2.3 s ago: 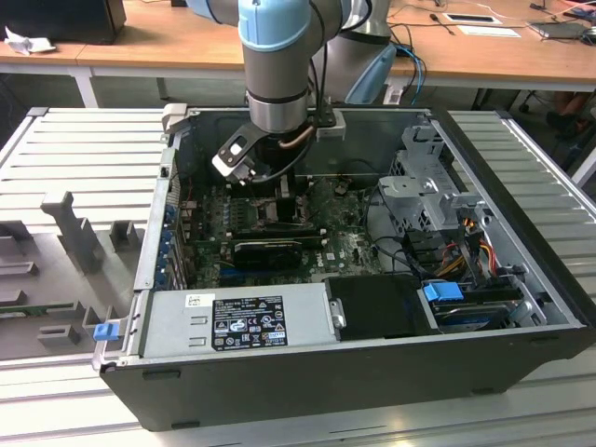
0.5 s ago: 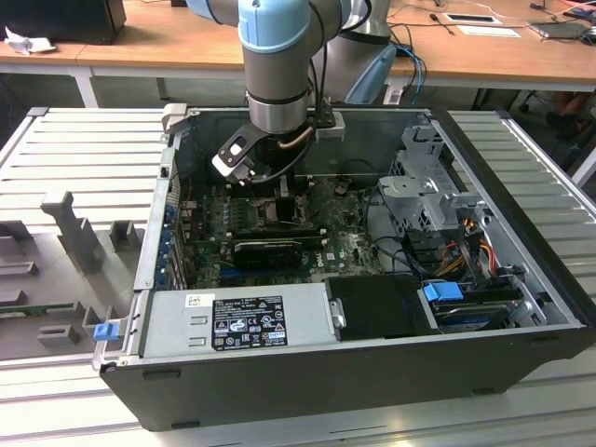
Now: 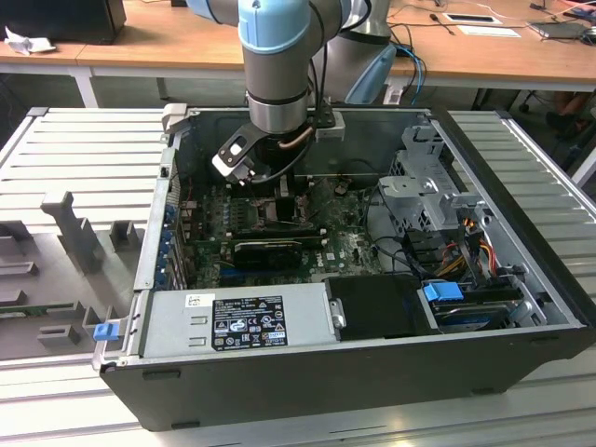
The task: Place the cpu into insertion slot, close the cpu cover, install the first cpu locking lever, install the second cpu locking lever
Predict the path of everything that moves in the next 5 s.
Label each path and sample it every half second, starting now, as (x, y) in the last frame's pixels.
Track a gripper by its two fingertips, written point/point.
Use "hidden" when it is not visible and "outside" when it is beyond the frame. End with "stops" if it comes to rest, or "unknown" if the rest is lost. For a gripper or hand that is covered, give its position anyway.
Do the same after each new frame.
gripper: (285, 223)/(283, 201) (285, 220)/(283, 198) (286, 216)/(285, 203) (286, 209)/(286, 208) (286, 207)/(286, 207) (286, 206)/(286, 206) (287, 206)/(287, 206) (289, 206)/(289, 206) (289, 203)/(289, 202) (289, 199)/(289, 199) (290, 197)/(289, 197)

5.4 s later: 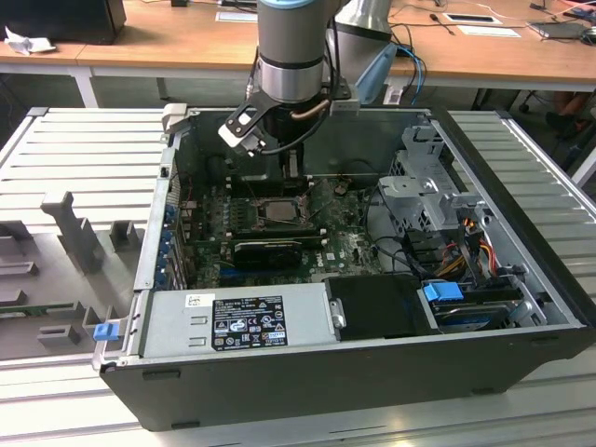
gripper: (290, 196)/(290, 195) (291, 194)/(291, 194) (292, 193)/(292, 193) (296, 193)/(296, 193) (300, 193)/(300, 193) (302, 193)/(302, 192) (304, 192)/(304, 192) (305, 192)/(305, 191) stops

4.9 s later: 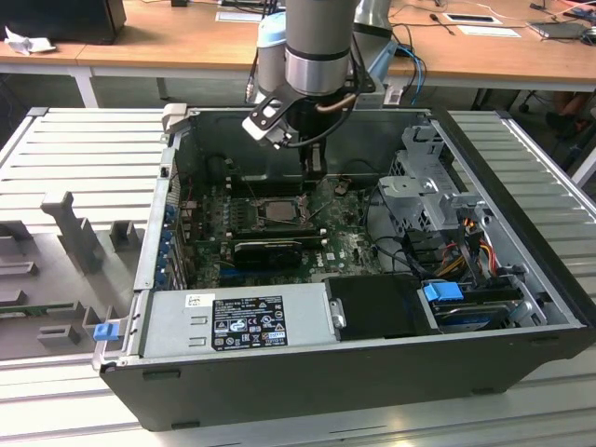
gripper: (309, 191)/(309, 190) (310, 190)/(310, 190) (311, 189)/(311, 189) (315, 189)/(315, 189) (319, 189)/(319, 189) (321, 185)/(321, 184) (327, 184)/(327, 184) (330, 184)/(330, 184) (335, 184)/(335, 184) (342, 185)/(342, 184) (344, 189)/(344, 189)

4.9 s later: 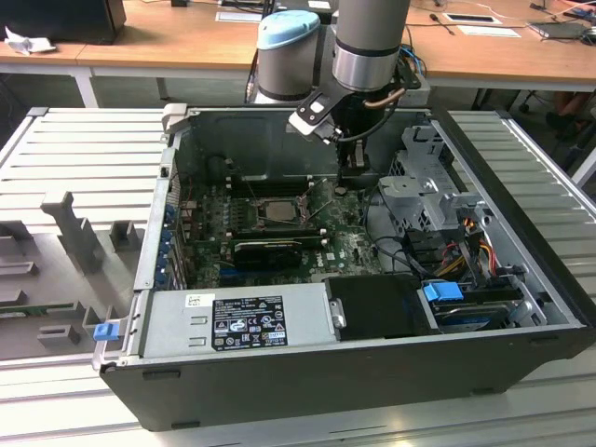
metal CPU socket cover: (317, 198) (316, 198) (315, 198) (313, 197) (310, 197) (308, 196) stops
gripper: (344, 188)/(344, 188) (341, 191)/(341, 191) (338, 191)/(338, 191) (336, 191)/(336, 191) (331, 191)/(331, 191) (325, 191)/(325, 191) stops

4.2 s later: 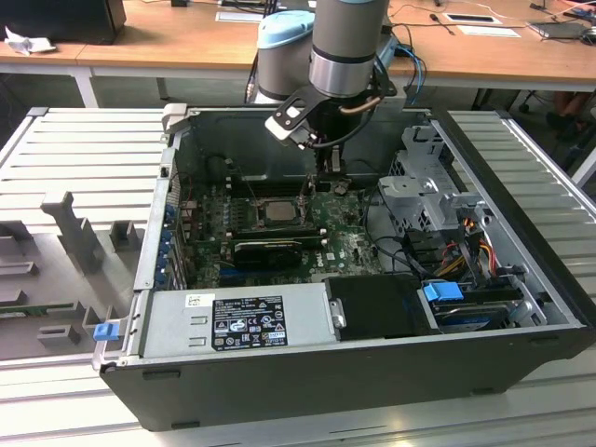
metal CPU socket cover: (305, 196) (305, 196) (304, 196) (303, 196) (303, 196) (291, 204) (281, 210) stops
gripper: (322, 191)/(322, 191) (322, 192)/(322, 191) (321, 192)/(321, 191) (320, 192)/(320, 191) (316, 192)/(316, 191) (307, 196)/(307, 195) (300, 201)/(300, 201) (292, 203)/(292, 202) (287, 203)/(287, 203) (284, 203)/(284, 203) (281, 203)/(281, 203)

